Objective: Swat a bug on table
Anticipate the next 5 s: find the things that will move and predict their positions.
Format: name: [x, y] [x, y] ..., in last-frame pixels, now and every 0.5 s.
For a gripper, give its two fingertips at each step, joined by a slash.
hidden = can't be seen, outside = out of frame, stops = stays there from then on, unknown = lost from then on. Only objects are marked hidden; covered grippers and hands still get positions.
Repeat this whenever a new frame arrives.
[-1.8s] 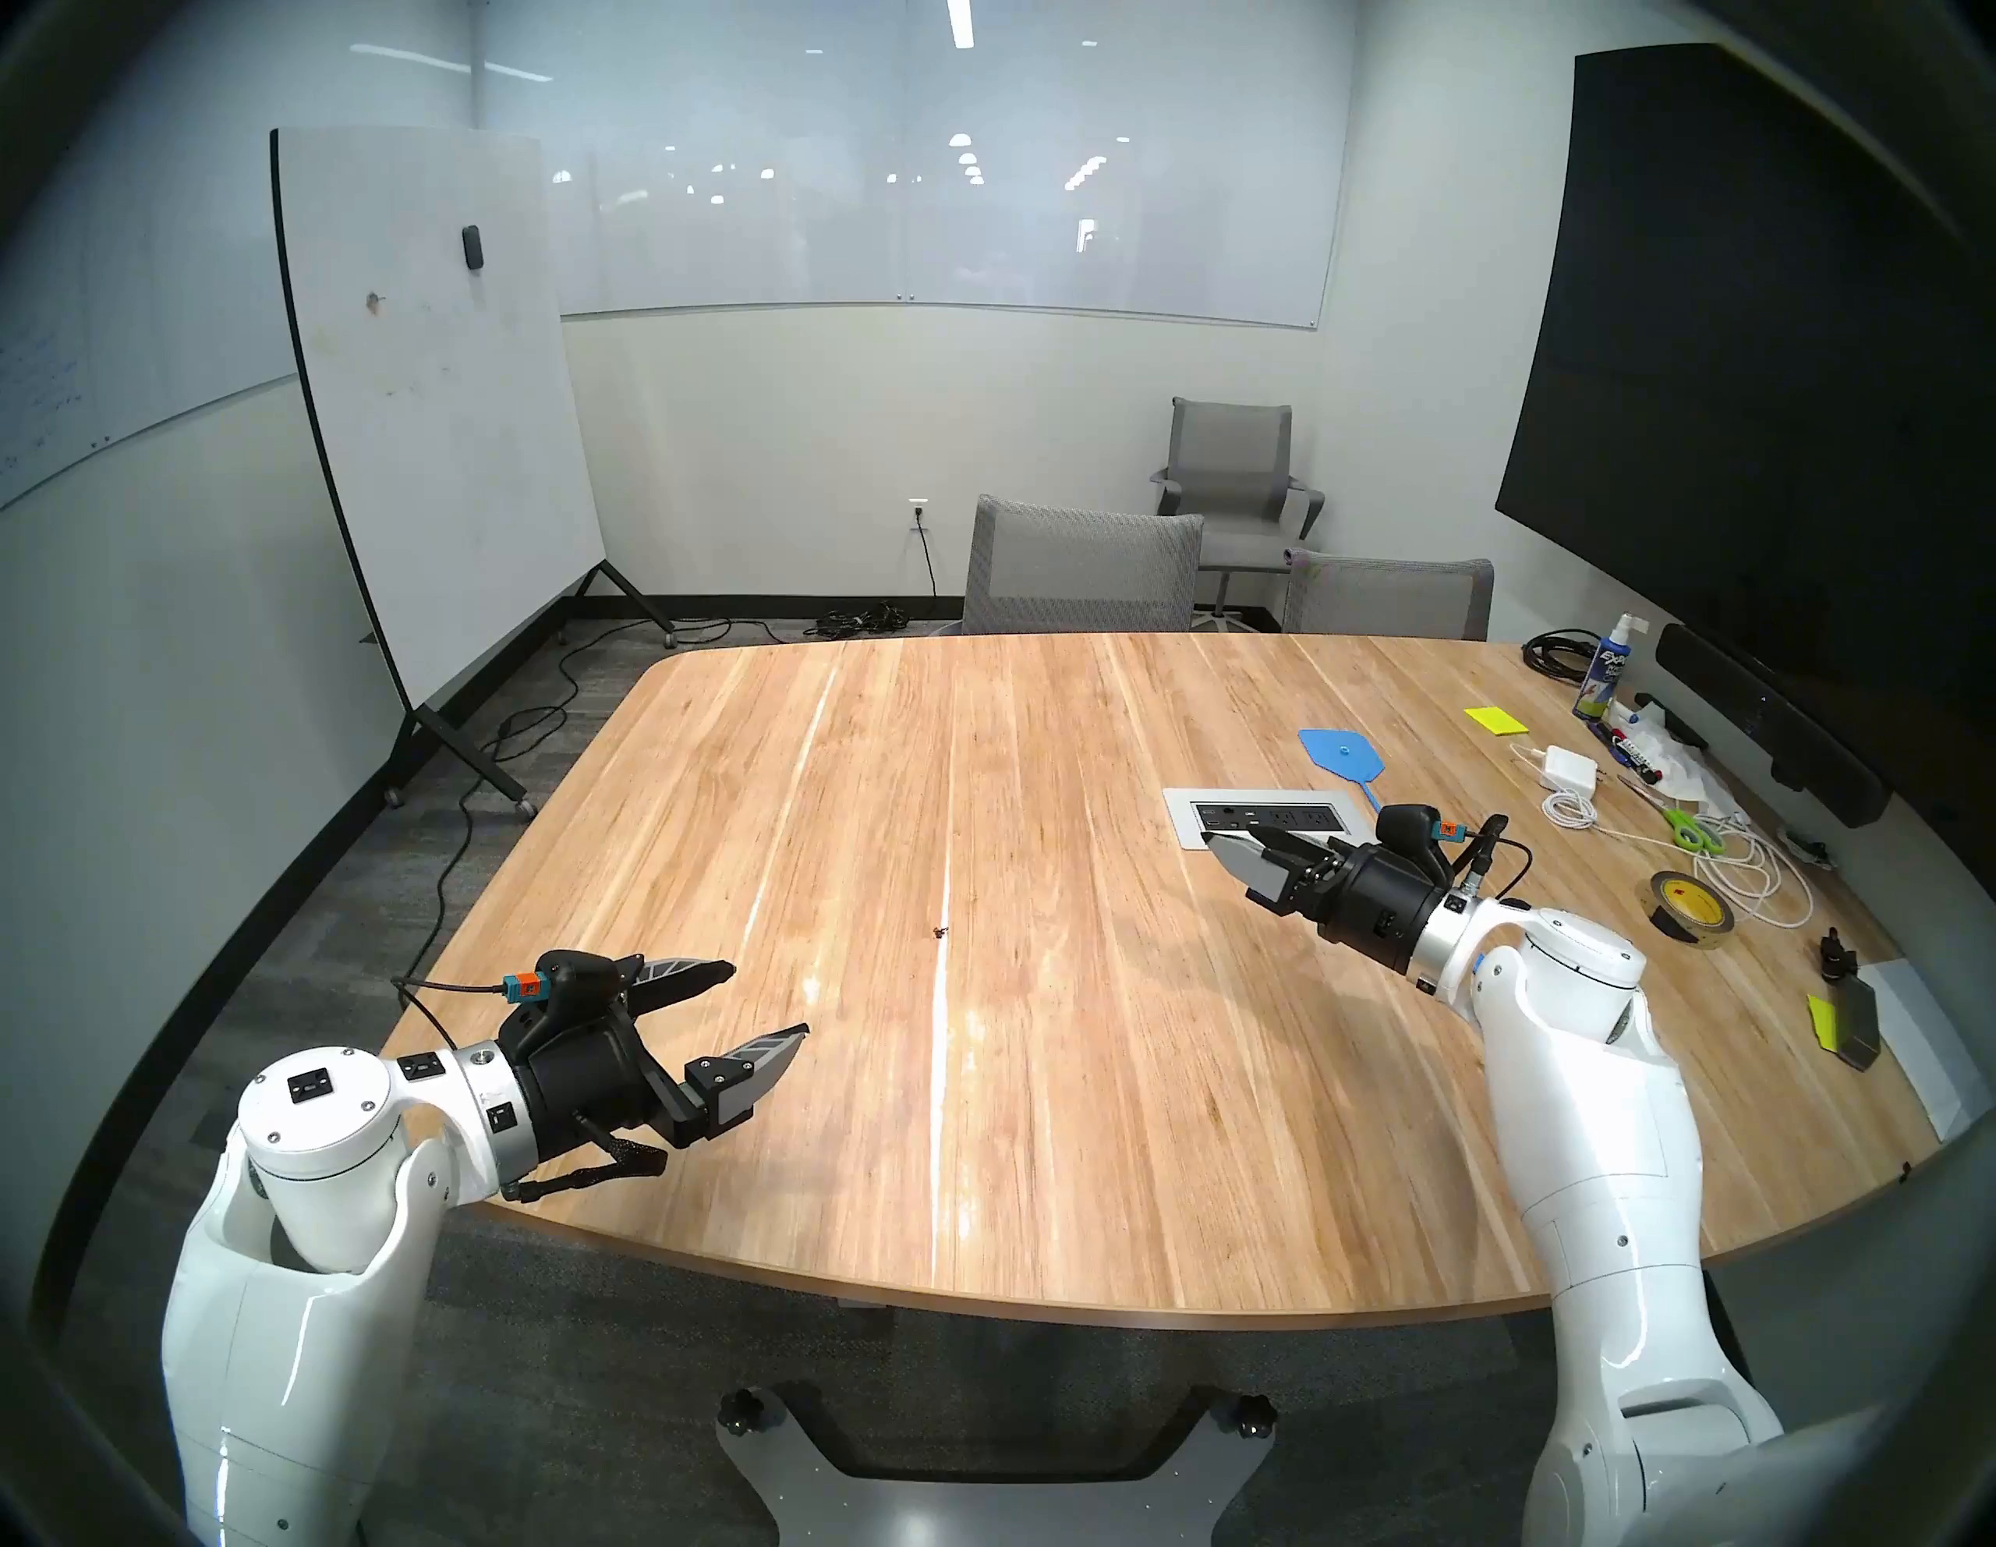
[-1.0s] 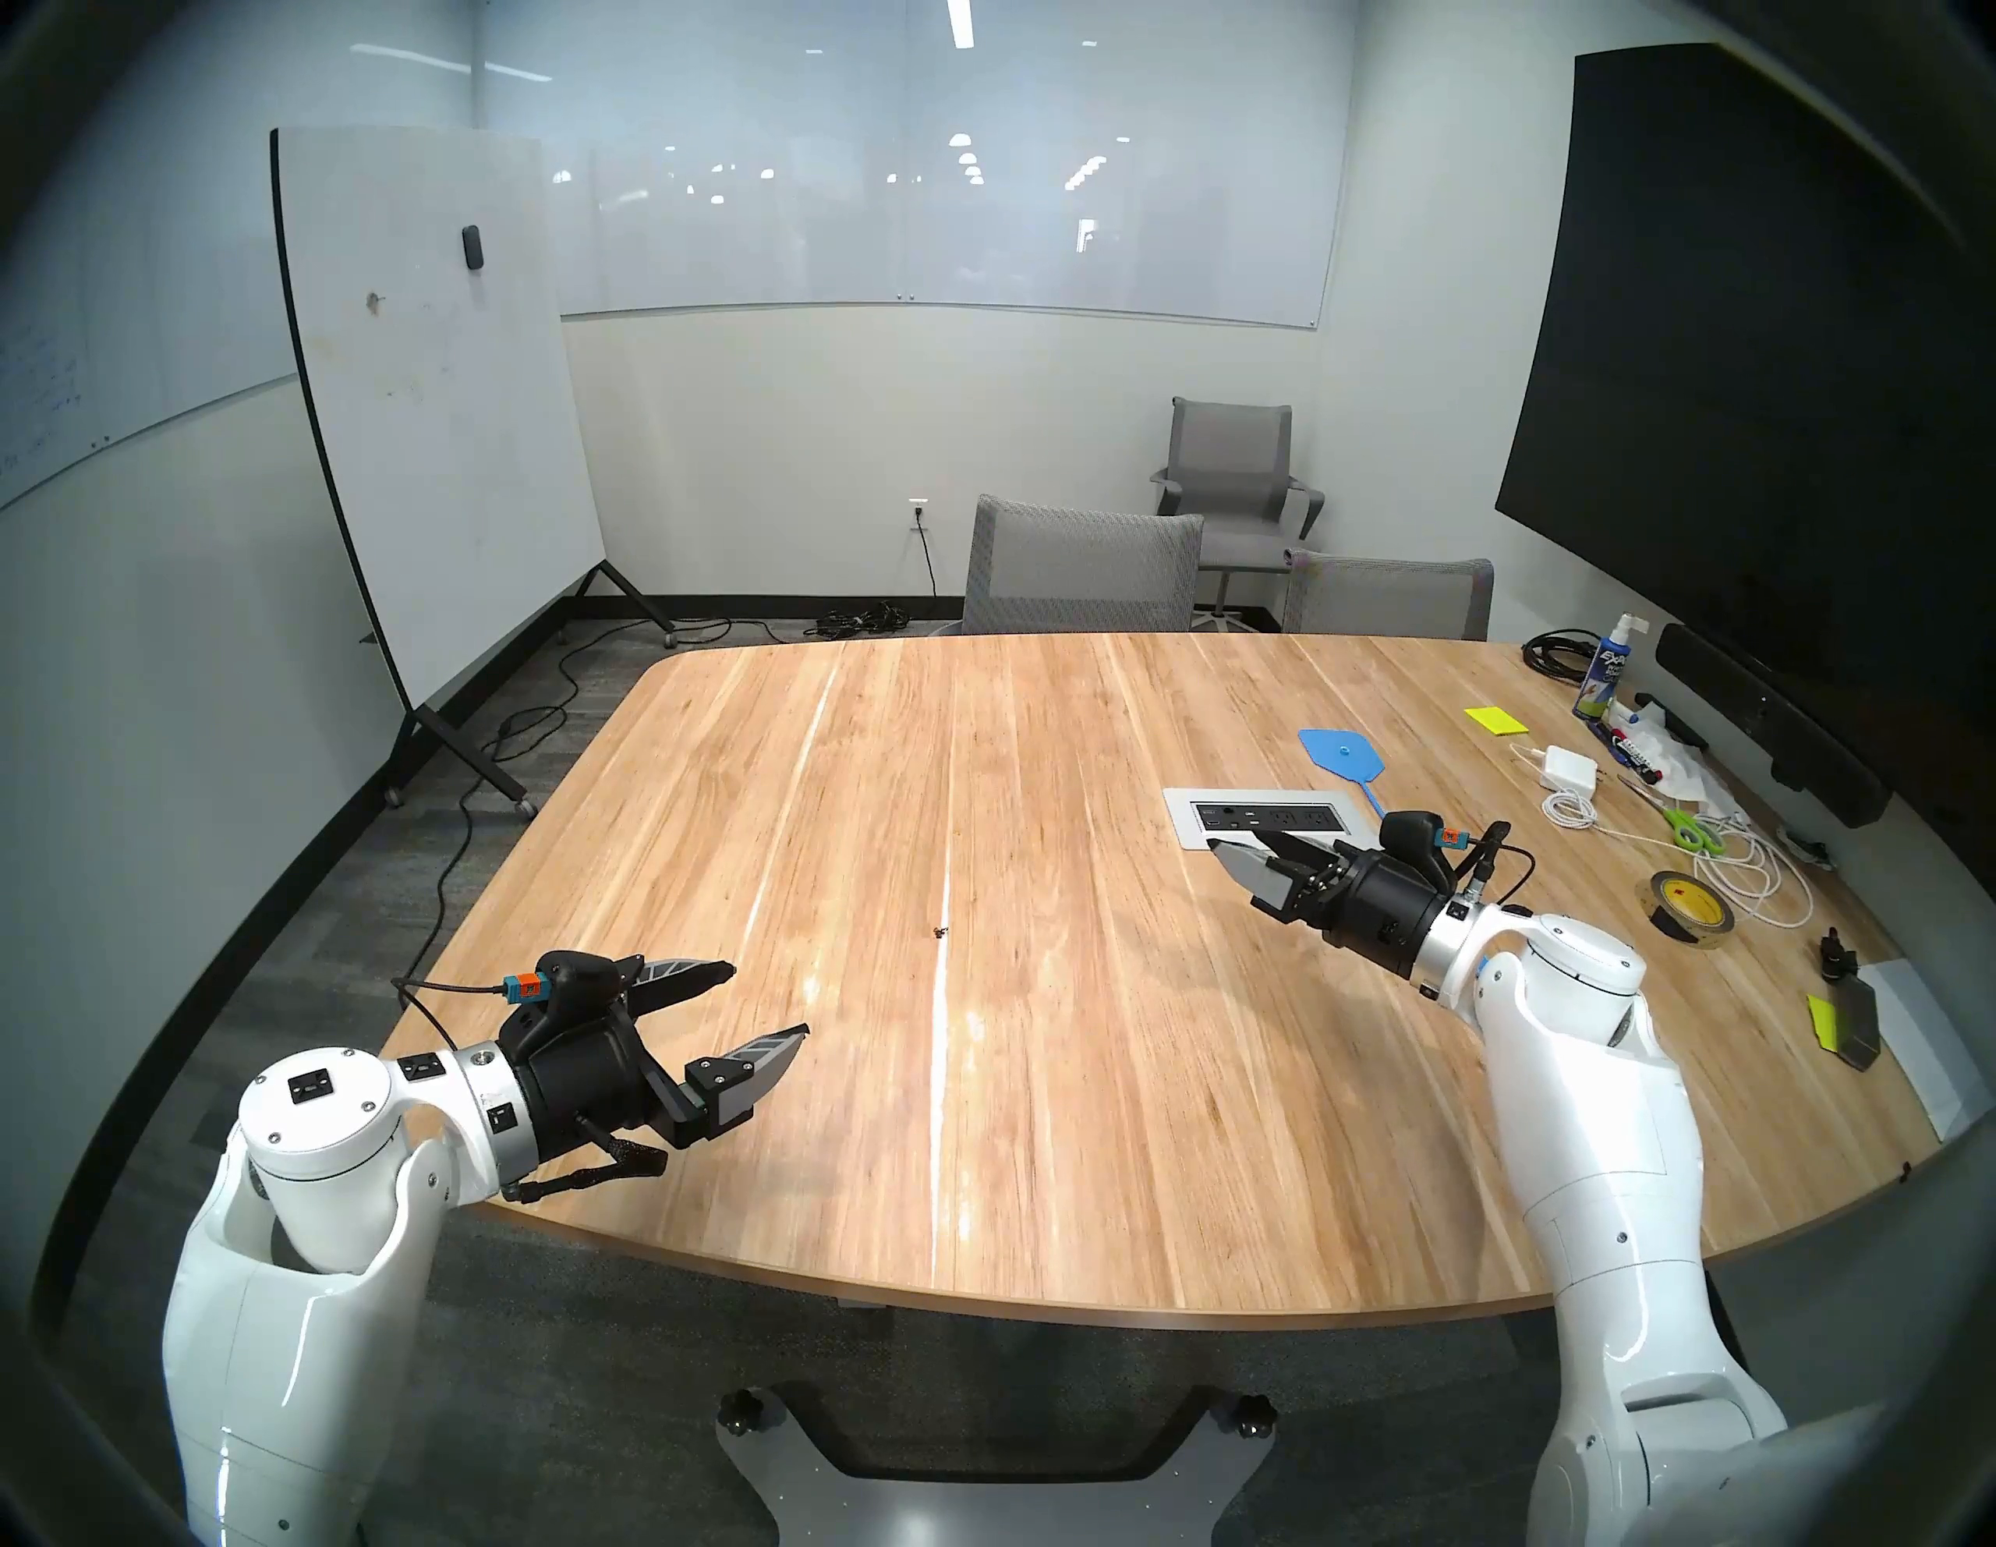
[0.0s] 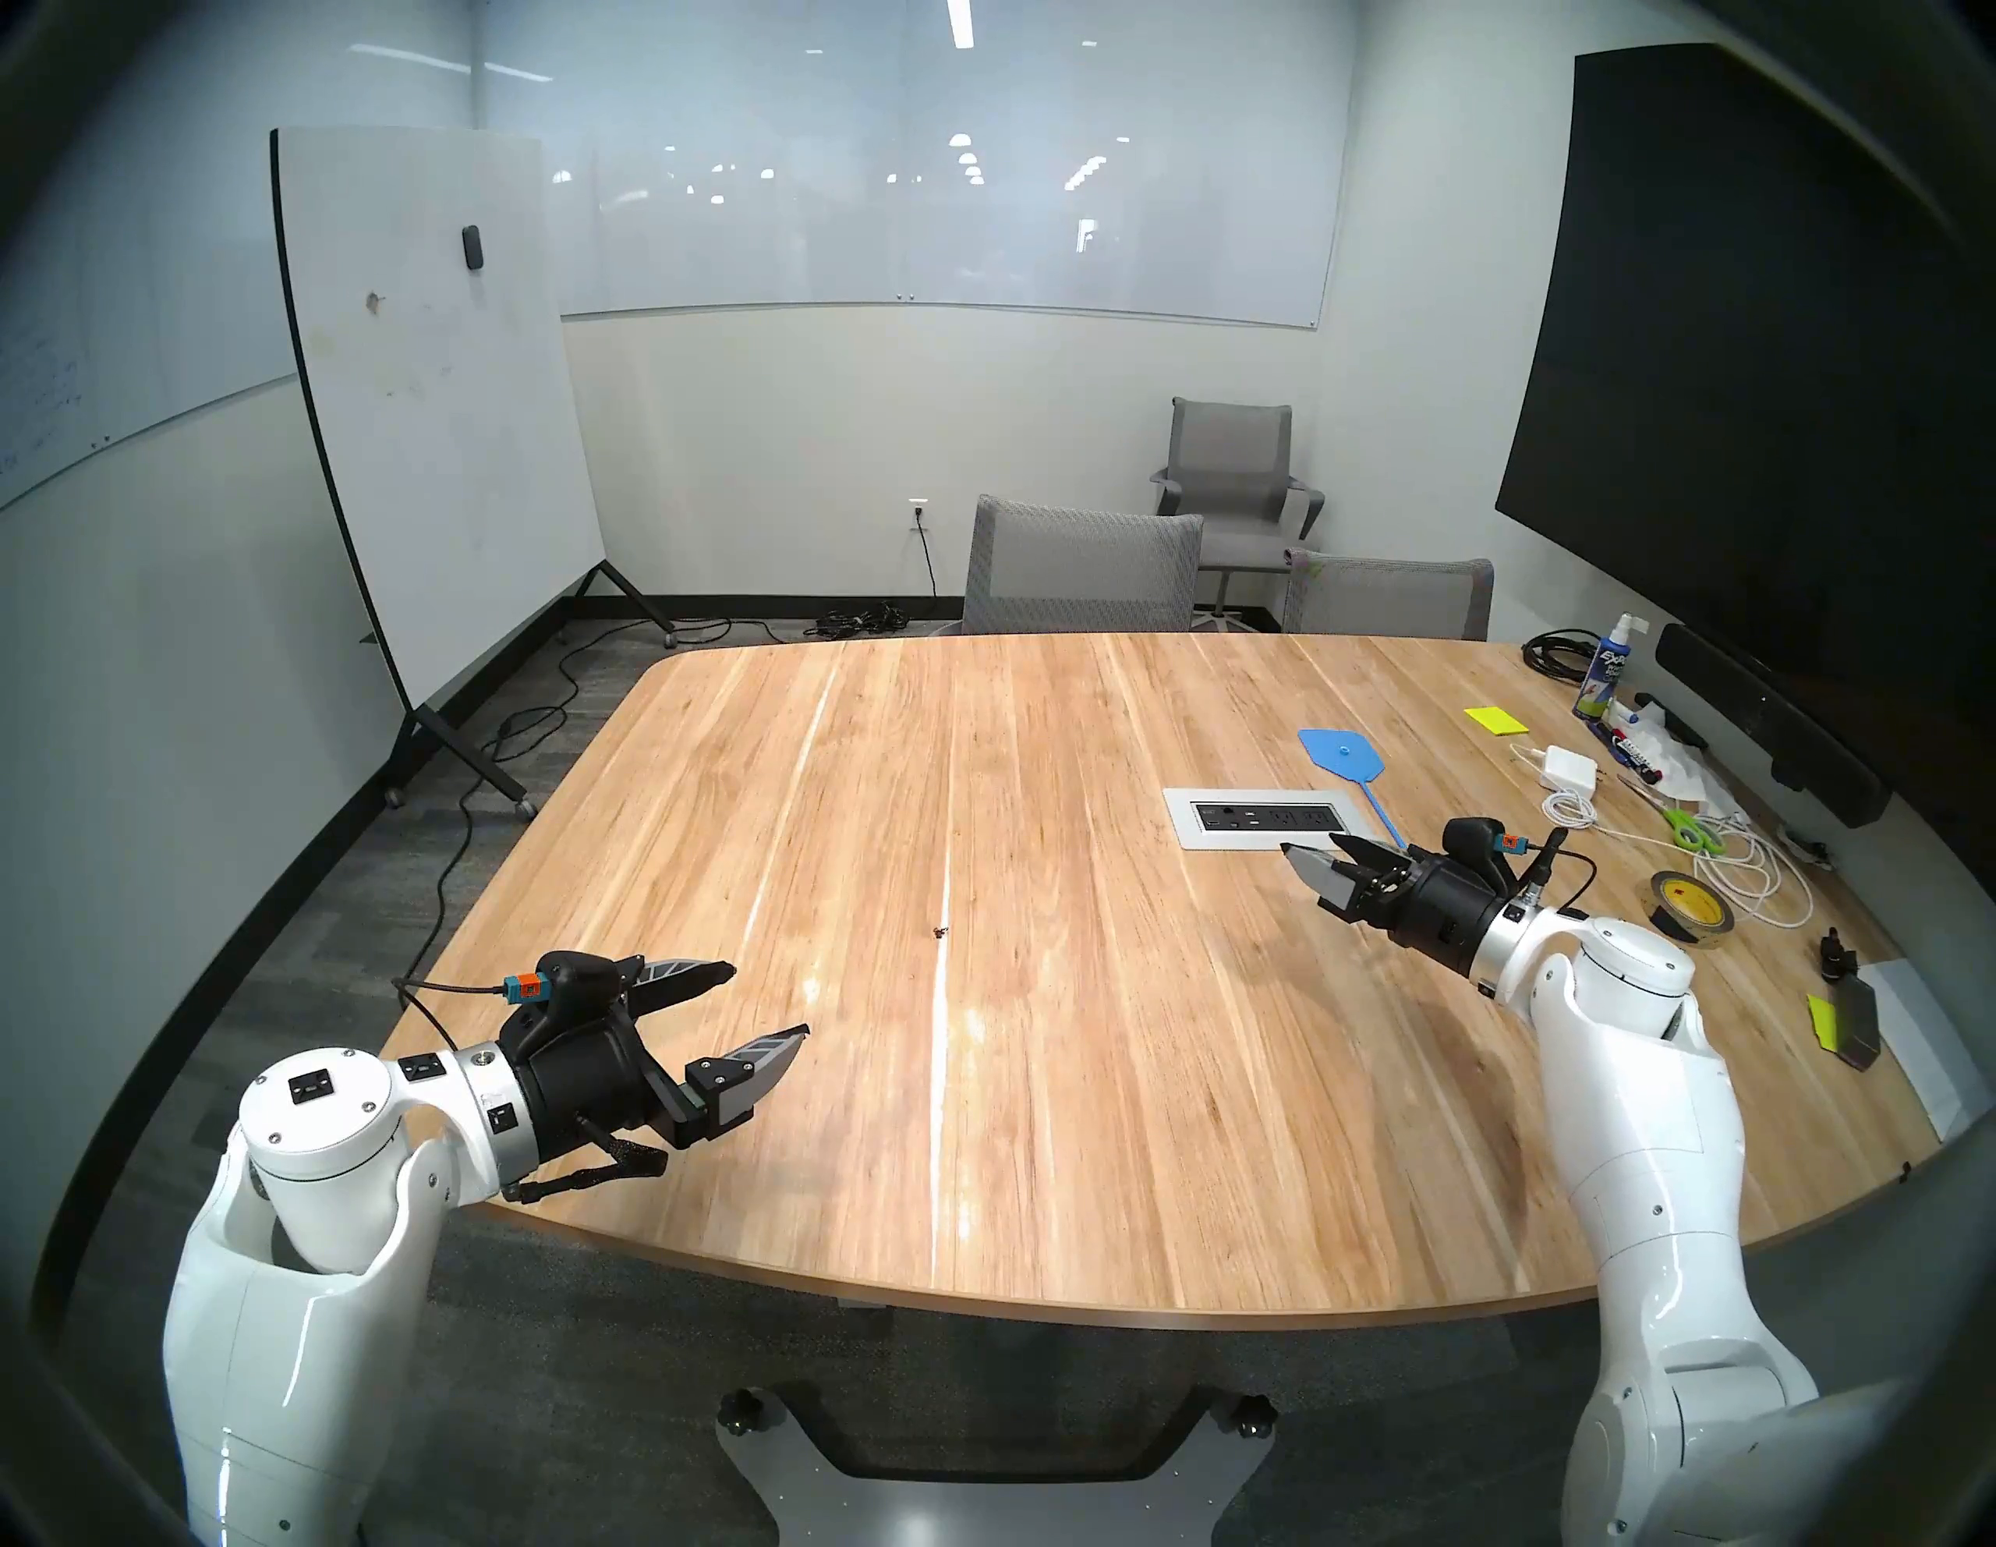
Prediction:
robot's right gripper: [1328, 841]/[1282, 850] [1360, 828]/[1310, 834] [1386, 828]/[1334, 833] [1412, 830]/[1361, 835] [1461, 847]/[1404, 852] [1470, 867]/[1407, 877] [1475, 888]/[1411, 894] [1478, 887]/[1415, 892] [1468, 895]/[1405, 902] [1474, 909]/[1411, 919] [1483, 920]/[1420, 928]

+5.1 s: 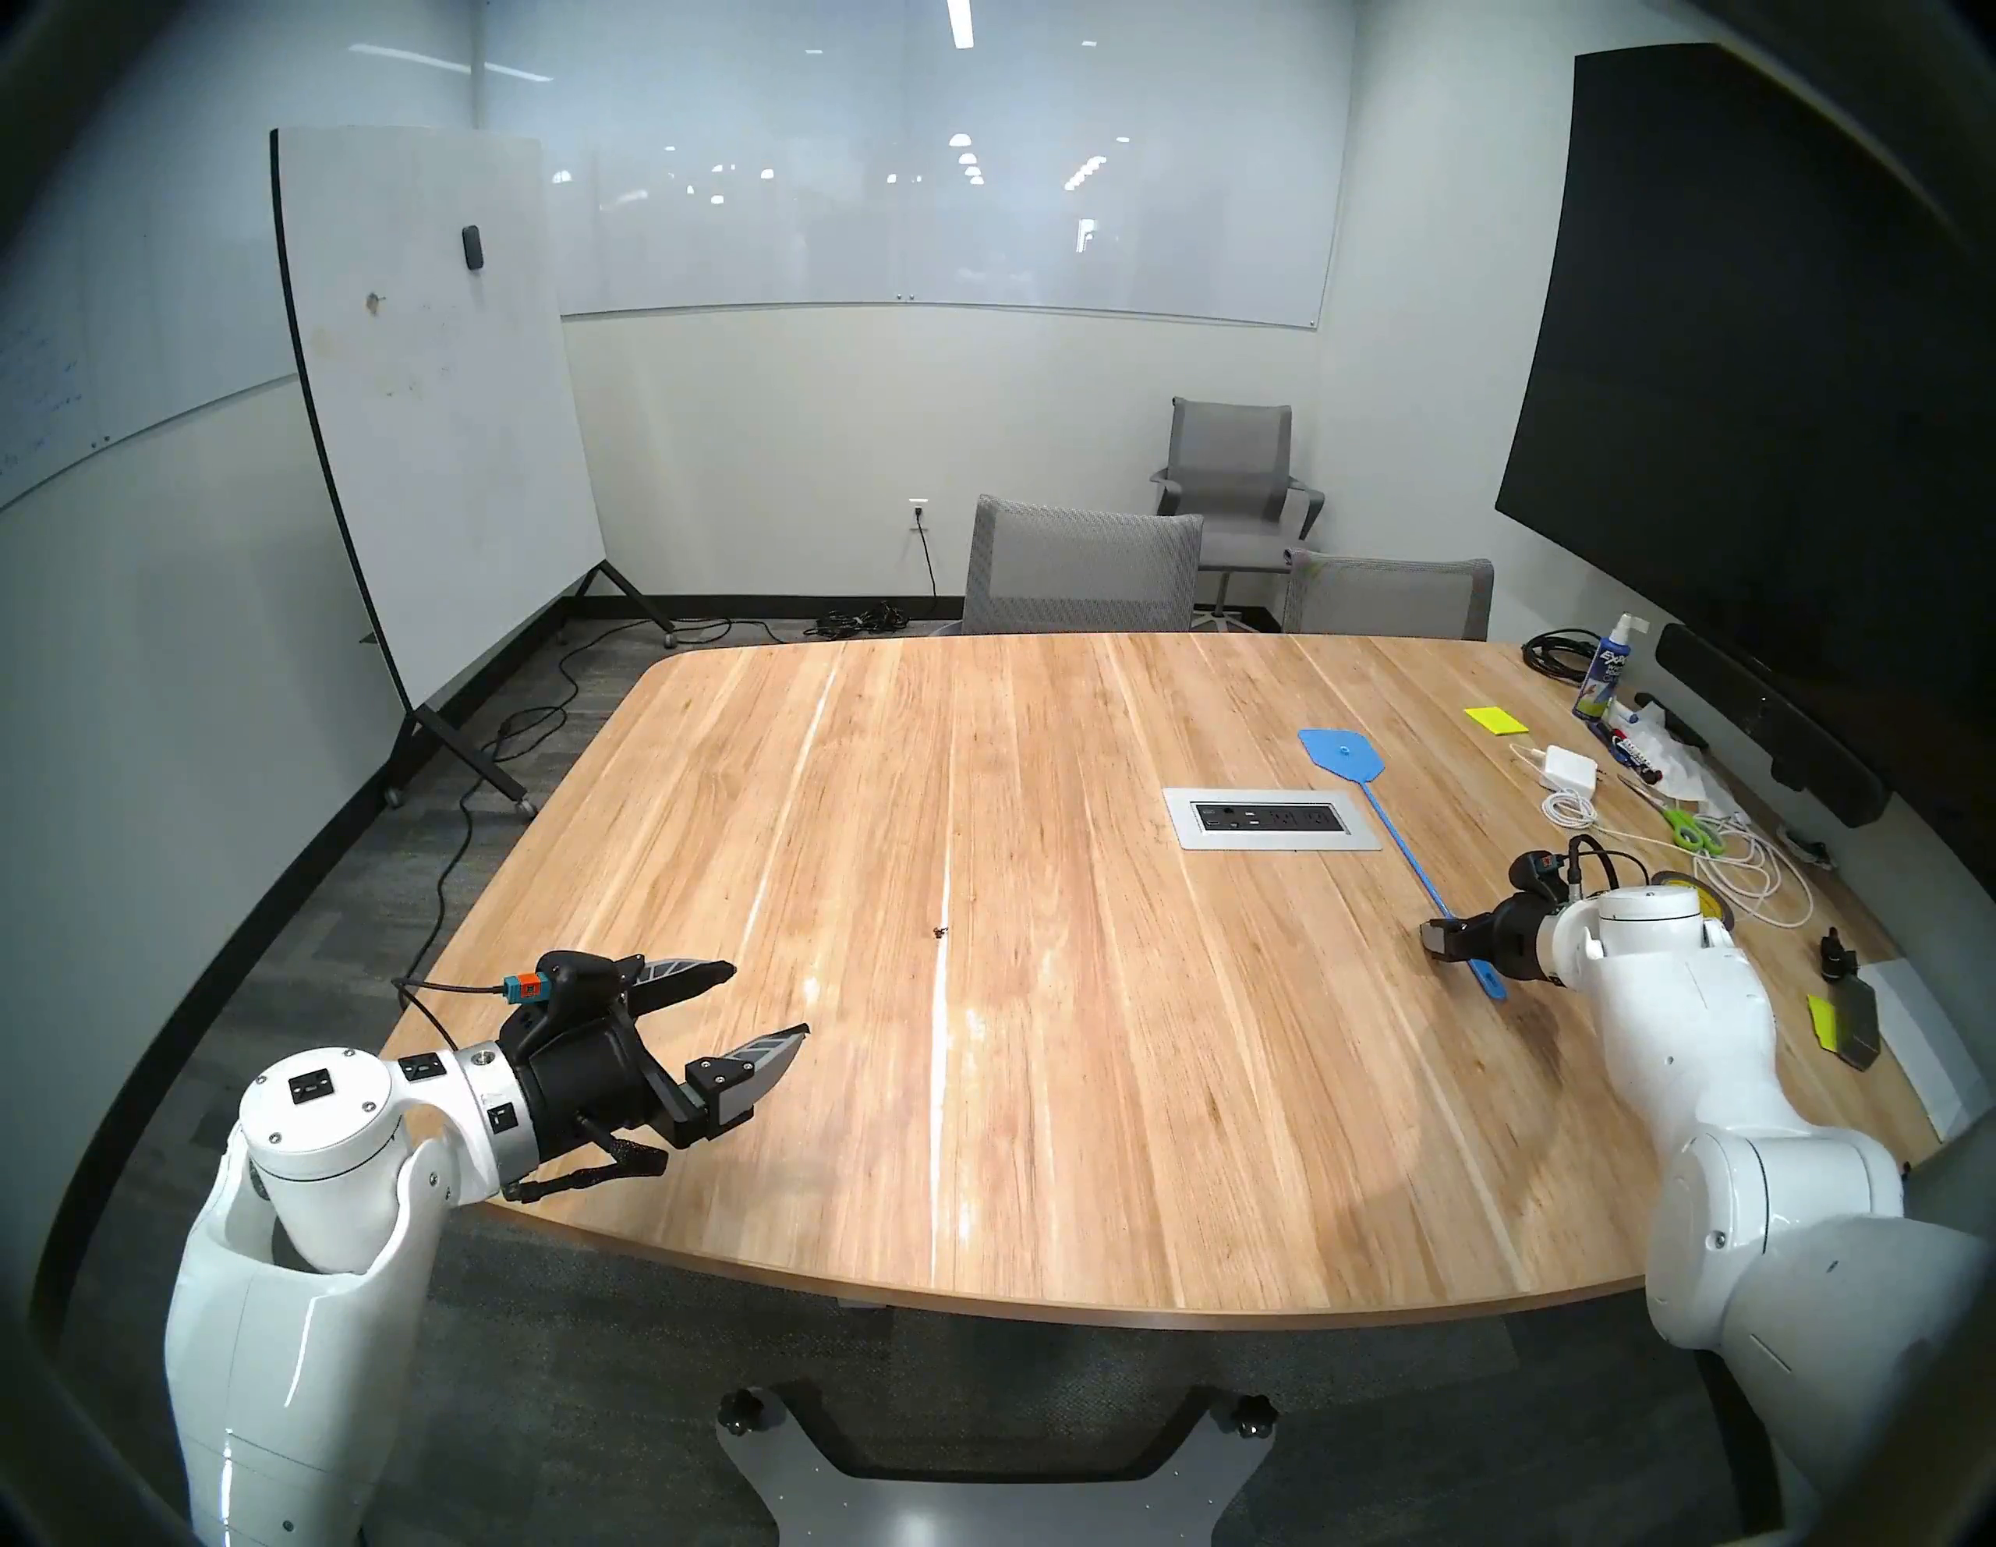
blue fly swatter: [1407, 851] [1407, 851] [1407, 851] [1407, 851] [1407, 851] [1407, 851] [1407, 851] [1403, 848] [1410, 858] [1424, 875] [1447, 898]
robot's right gripper: [1484, 926]/[1421, 932] [1482, 926]/[1419, 929] [1474, 921]/[1426, 925] [1458, 919]/[1435, 921] [1474, 919]/[1411, 924] [1476, 924]/[1413, 929] [1470, 925]/[1427, 927] [1460, 924]/[1441, 925] [1462, 930]/[1449, 931] [1480, 949]/[1471, 950] [1503, 980]/[1495, 980]

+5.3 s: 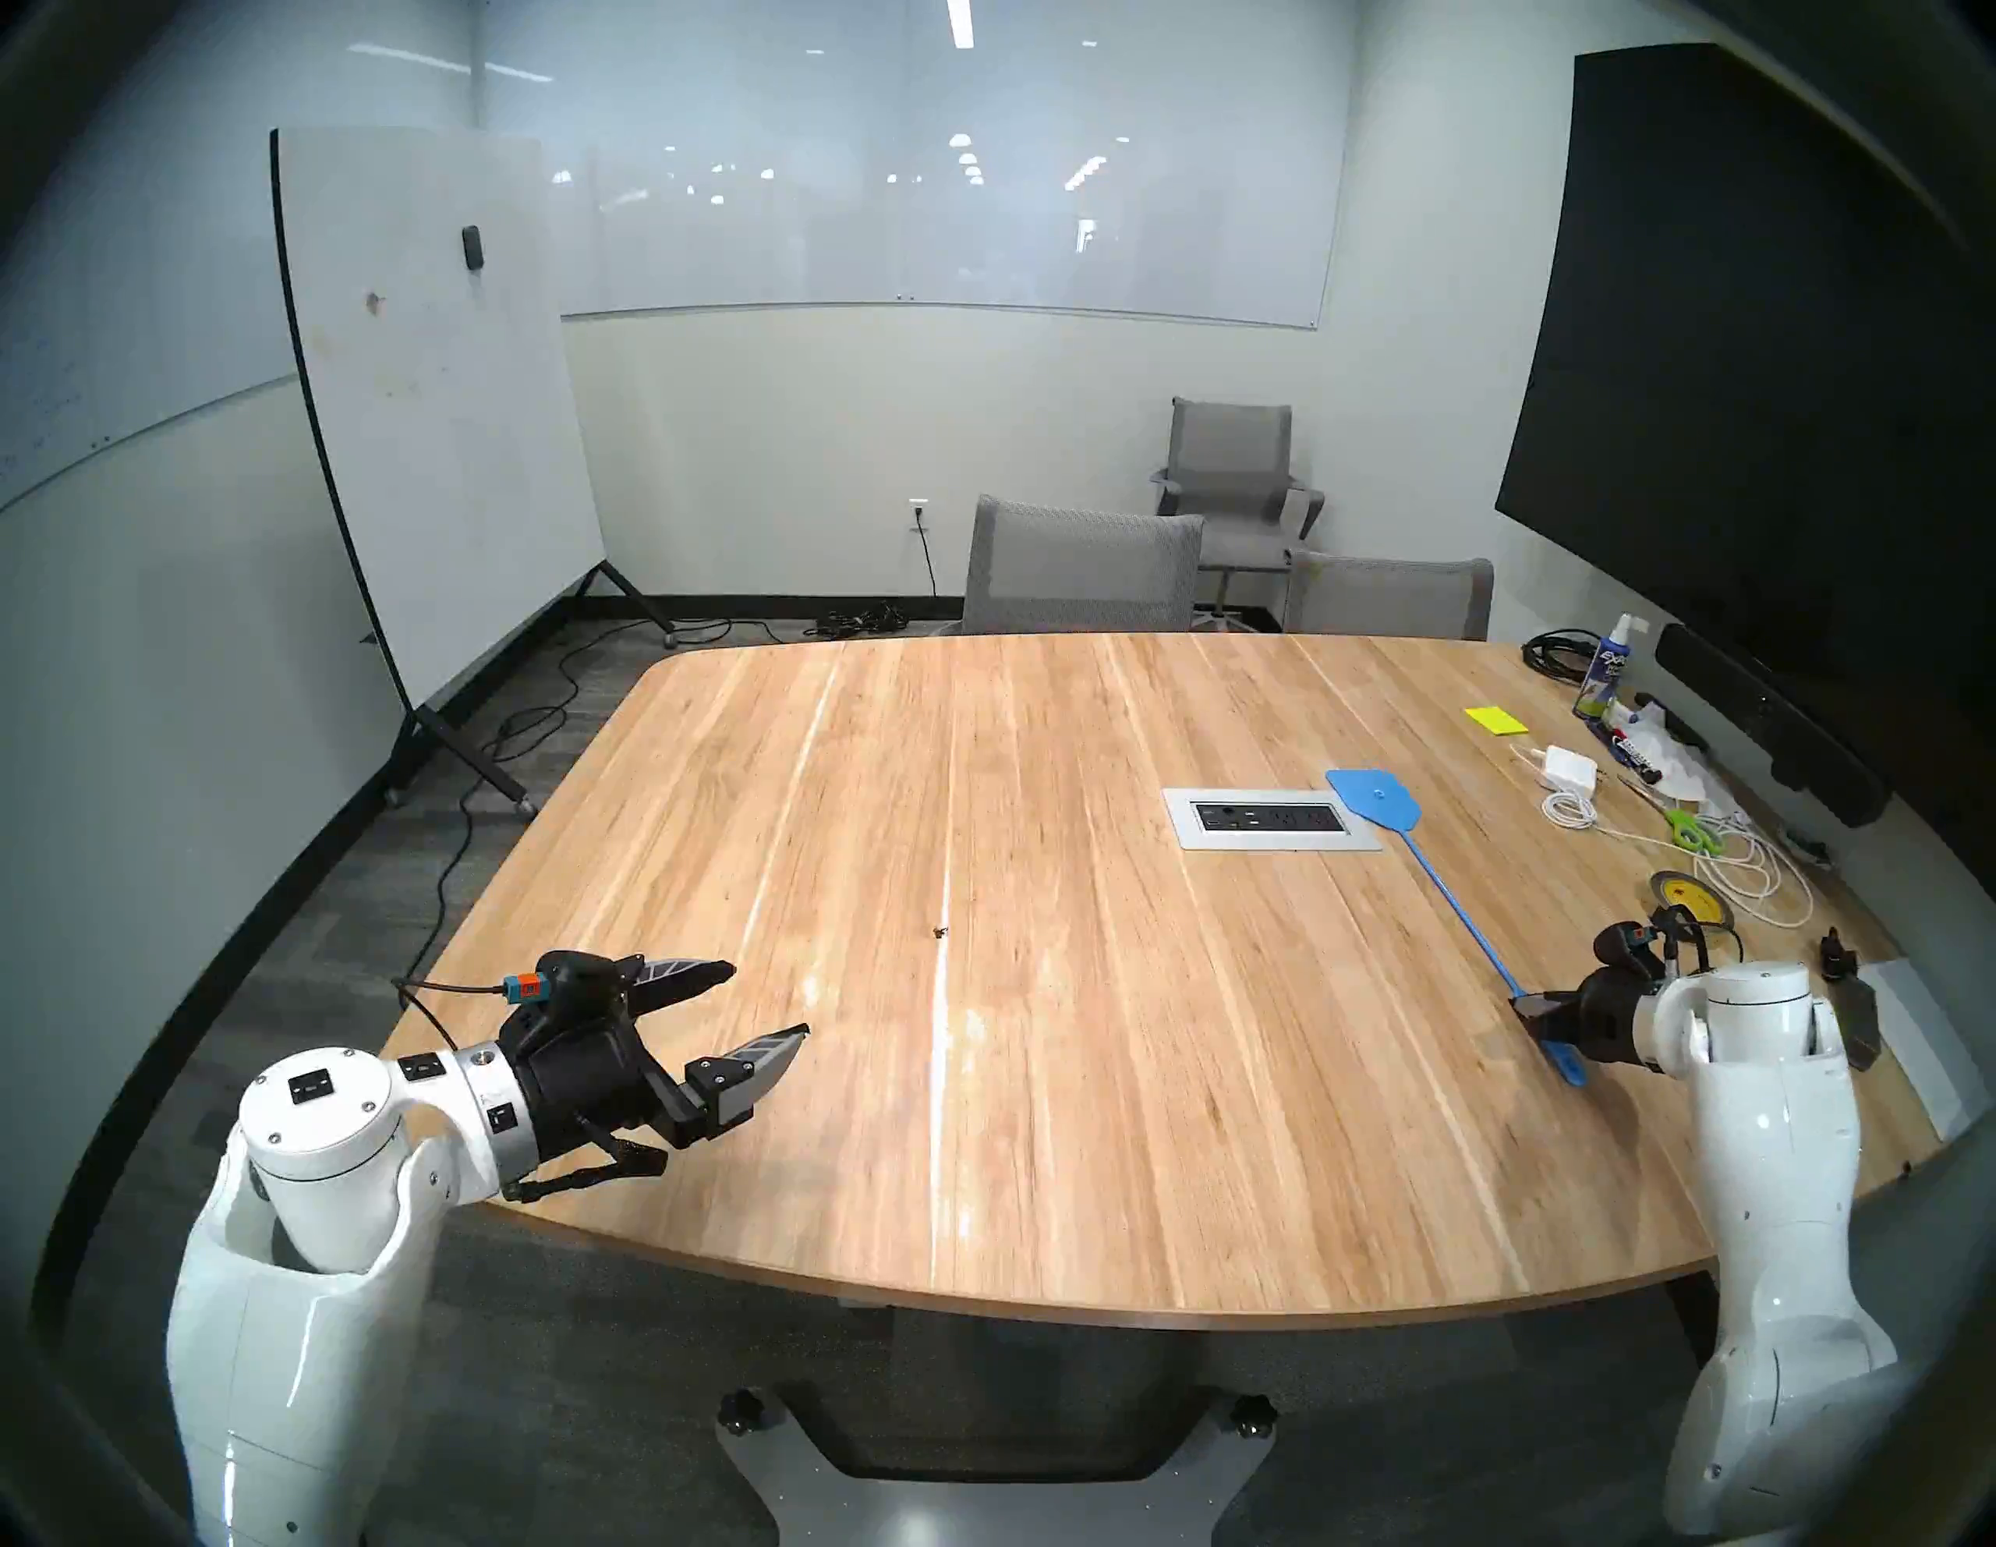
blue fly swatter: [1463, 914] [1475, 942] [1488, 970] [1506, 992] [1528, 1014] [1554, 1040] [1576, 1064] [1584, 1081] [1591, 1098] stops
robot's right gripper: [1525, 1000]/[1516, 1001] [1540, 1036]/[1533, 1037] [1558, 1073]/[1551, 1075] [1577, 1102]/[1570, 1104] [1603, 1130]/[1596, 1132] [1635, 1162]/[1627, 1164] [1655, 1195]/[1649, 1198] [1665, 1227]/[1658, 1230] [1665, 1240]/[1657, 1243] [1698, 1209]/[1636, 1232] [1705, 1167]/[1643, 1187]

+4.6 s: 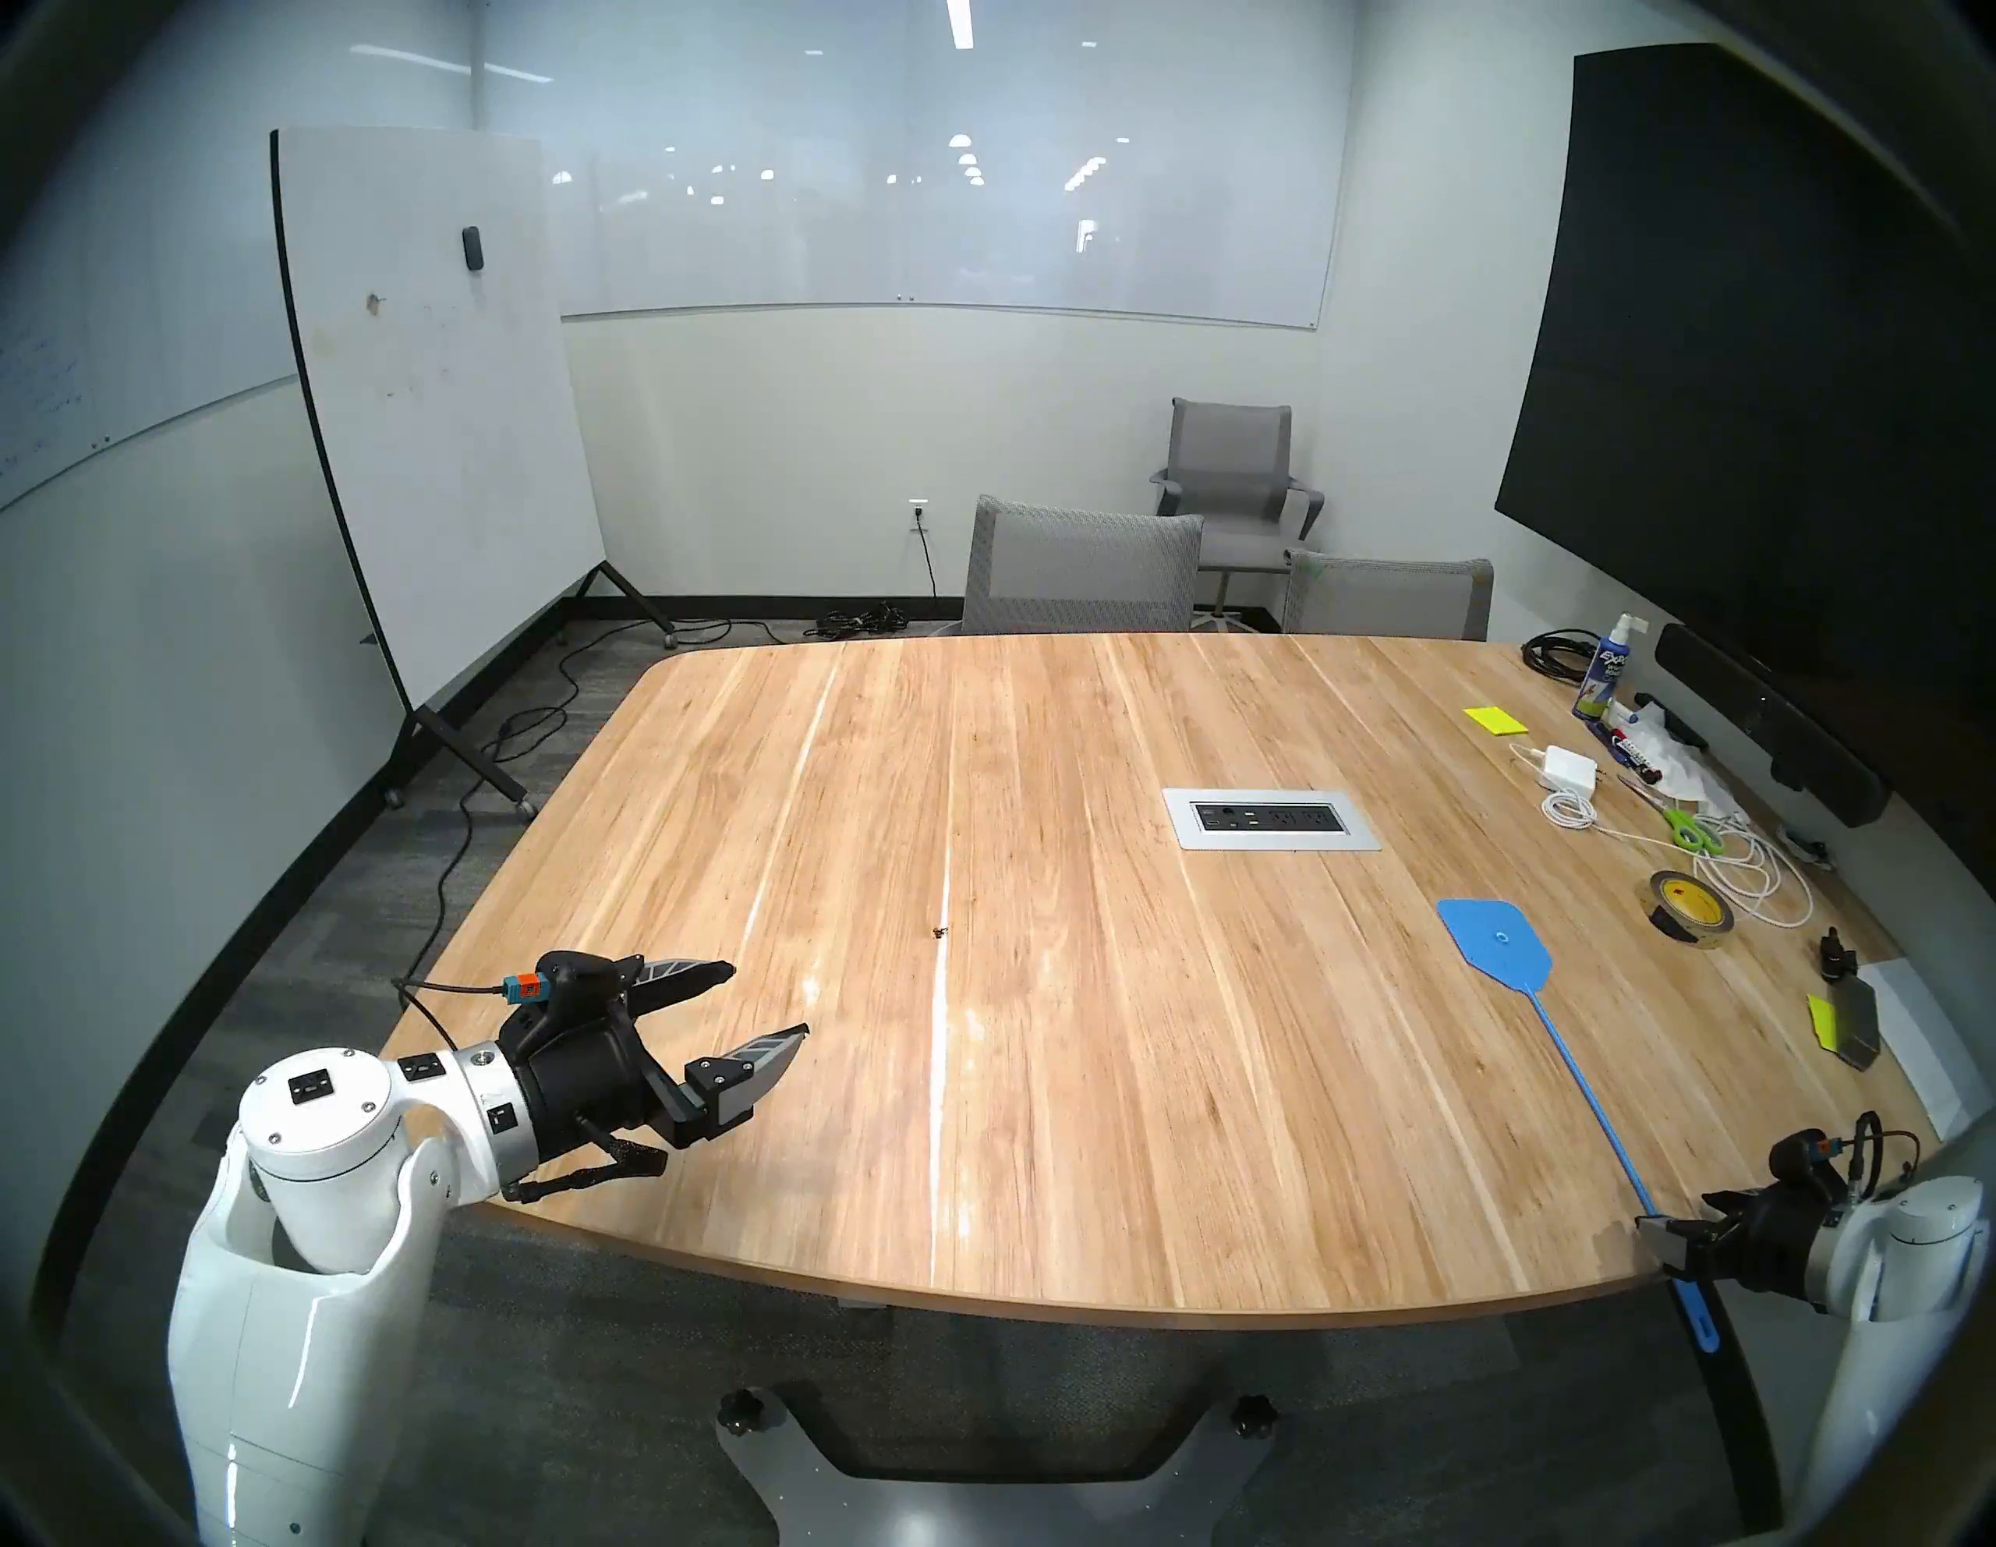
robot's right gripper: [1700, 1203]/[1638, 1225] [1704, 1156]/[1642, 1175] [1635, 1080]/[1573, 1089] [1620, 1021]/[1566, 1016] [1619, 1001]/[1574, 986] [1606, 962]/[1566, 938] [1612, 954]/[1582, 915] [1519, 904]/[1483, 862] [1508, 833]/[1470, 790] [1535, 836]/[1502, 790] [1573, 868]/[1542, 822]

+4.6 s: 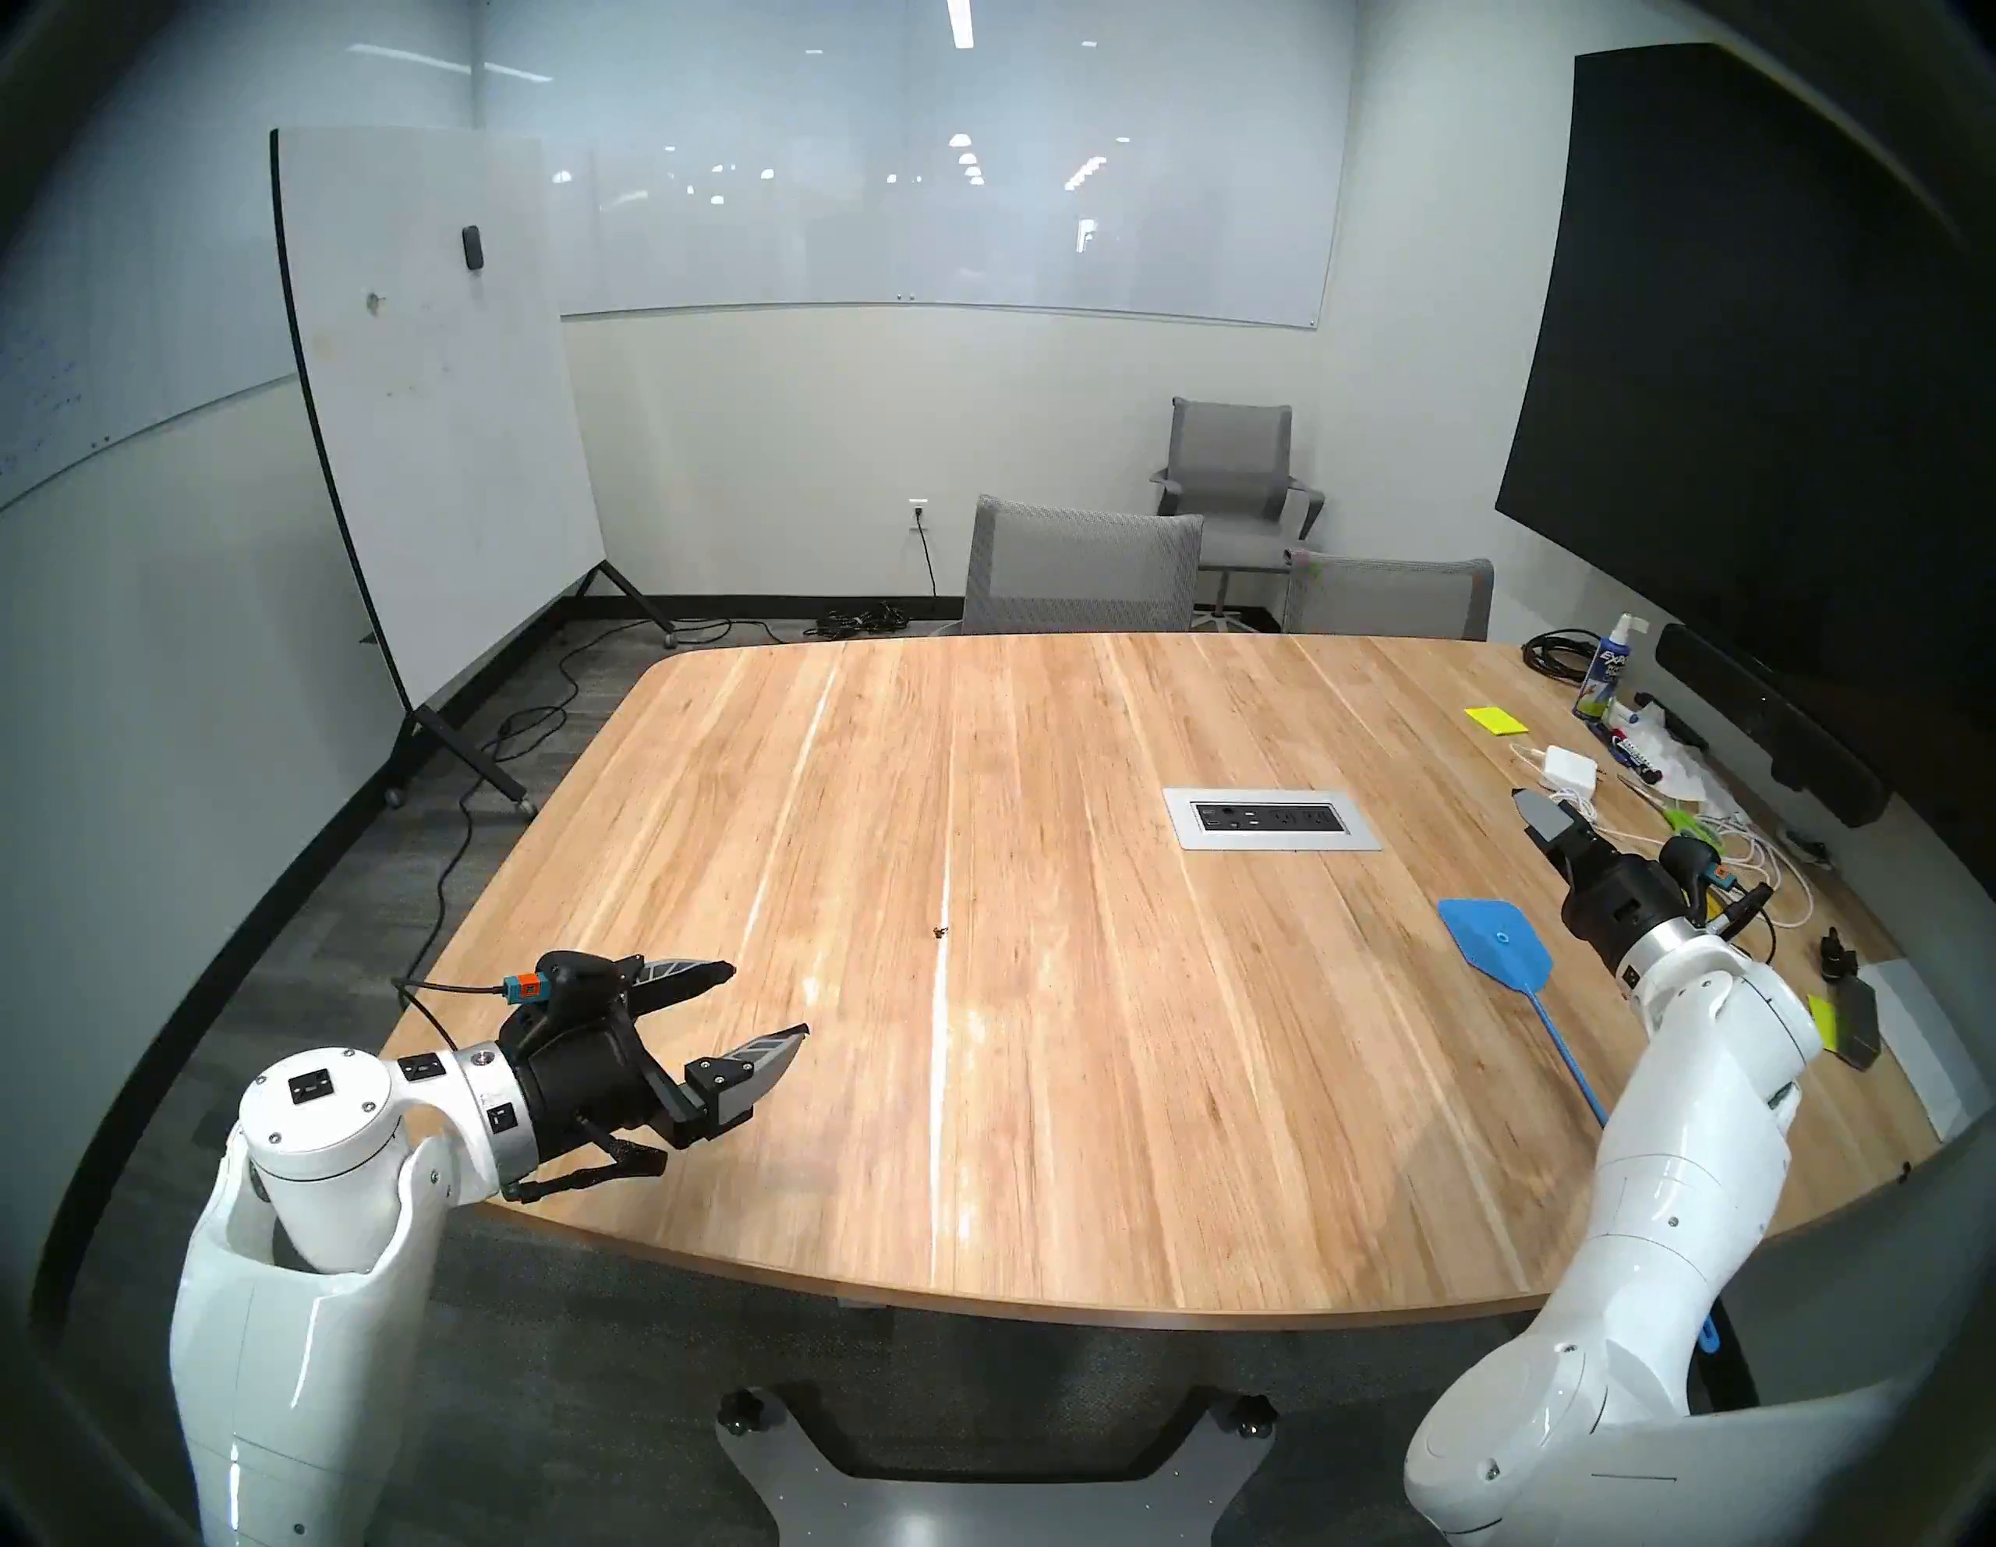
robot's right gripper: [1542, 838]/[1510, 792] [1579, 880]/[1547, 833] [1600, 927]/[1570, 881] [1645, 966]/[1618, 921] [1675, 1009]/[1650, 968] [1698, 1044]/[1675, 1003] [1744, 1110]/[1727, 1066] [1776, 1147]/[1775, 1105] outside/[1784, 1159] outside outside

